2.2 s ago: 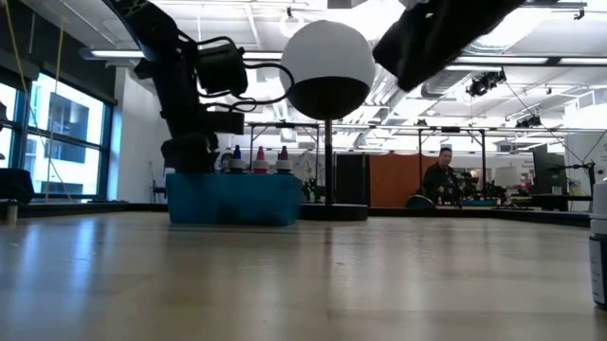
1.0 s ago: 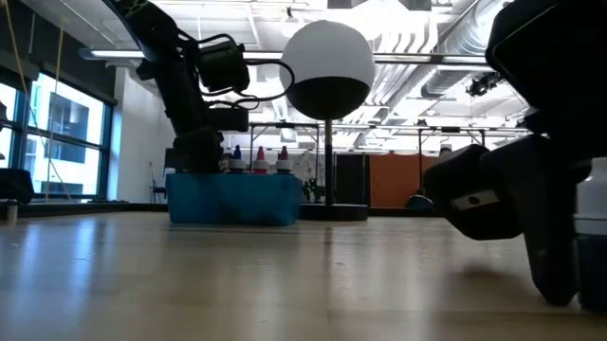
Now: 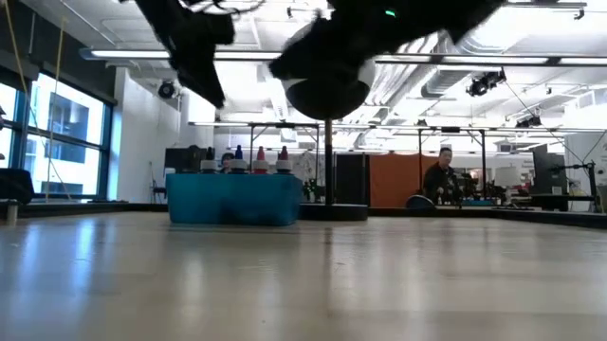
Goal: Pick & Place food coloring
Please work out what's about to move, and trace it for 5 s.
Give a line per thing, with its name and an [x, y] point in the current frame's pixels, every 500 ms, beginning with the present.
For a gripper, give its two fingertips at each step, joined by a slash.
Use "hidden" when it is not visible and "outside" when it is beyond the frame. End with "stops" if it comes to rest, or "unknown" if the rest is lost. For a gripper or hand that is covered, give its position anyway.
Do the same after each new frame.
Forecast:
robot's left gripper: [222, 107]/[223, 102] [201, 89]/[202, 83] [198, 92]/[199, 85] [201, 83]/[197, 71] [176, 84]/[154, 61] [51, 94]/outside outside outside outside [14, 242]/outside [220, 125]/[217, 122]
robot's right gripper: [271, 72]/[273, 75] [240, 145]/[245, 146] [247, 174]/[253, 173] [243, 168]/[253, 167] [263, 72]/[270, 76] [270, 86]/[277, 90] [274, 91]/[280, 94] [274, 91]/[281, 96] [273, 90]/[280, 96] [274, 88]/[281, 93] [304, 61]/[308, 67]

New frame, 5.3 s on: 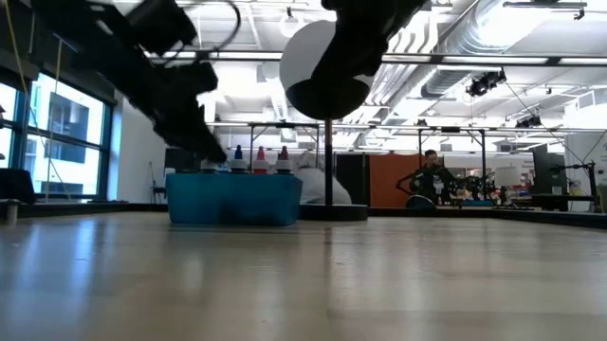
robot's left gripper: [223, 158]/[224, 156] [220, 183]/[222, 183] [237, 160]/[241, 158] [241, 156]/[246, 152] [250, 145]/[256, 140] [254, 139]/[260, 133] [261, 128]/[267, 121] [278, 97]/[284, 90] [229, 108]/[231, 108] [167, 96]/[168, 93] [44, 82]/outside
robot's right gripper: [313, 79]/[315, 86] [310, 101]/[312, 107] [488, 50]/[456, 70] outside outside outside outside [373, 61]/[370, 63] [255, 118]/[258, 119] [240, 168]/[244, 168] [238, 169]/[247, 169]

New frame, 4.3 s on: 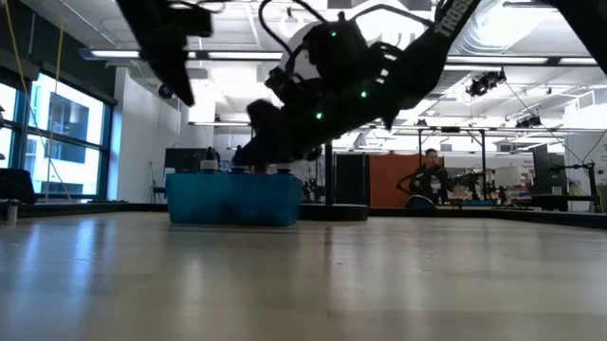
robot's left gripper: [193, 105]/[194, 106] [110, 103]/[96, 89] outside outside outside [18, 138]/outside [211, 91]/[211, 90] [228, 154]/[230, 153] [224, 173]/[227, 173] [215, 100]/[219, 98] [147, 57]/[147, 48]
robot's right gripper: [234, 158]/[238, 159] [239, 170]/[247, 169] [238, 170]/[247, 170] [238, 172]/[247, 172] [233, 158]/[242, 159] [251, 77]/[259, 79] [330, 46]/[336, 50] [328, 20]/[331, 30] [328, 20]/[331, 30] [328, 19]/[331, 29] [334, 26]/[333, 31]

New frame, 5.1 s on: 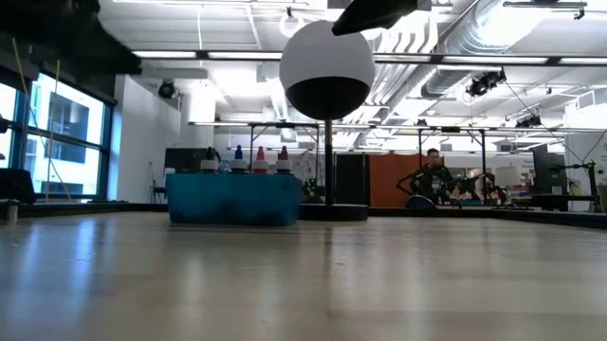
robot's left gripper: [142, 68]/[142, 59] [154, 91]/[155, 83] [153, 94]/[154, 86] [153, 94]/[154, 86] [153, 94]/[154, 85] [153, 94]/[154, 85] [153, 94]/[154, 88] [155, 84]/[152, 76] [158, 97]/[151, 90] [158, 101]/[150, 96] [158, 103]/[150, 98]
robot's right gripper: [334, 26]/[332, 31] [360, 8]/[357, 20] [456, 10]/[446, 25] [487, 46]/[476, 58] [480, 74]/[471, 83] stops

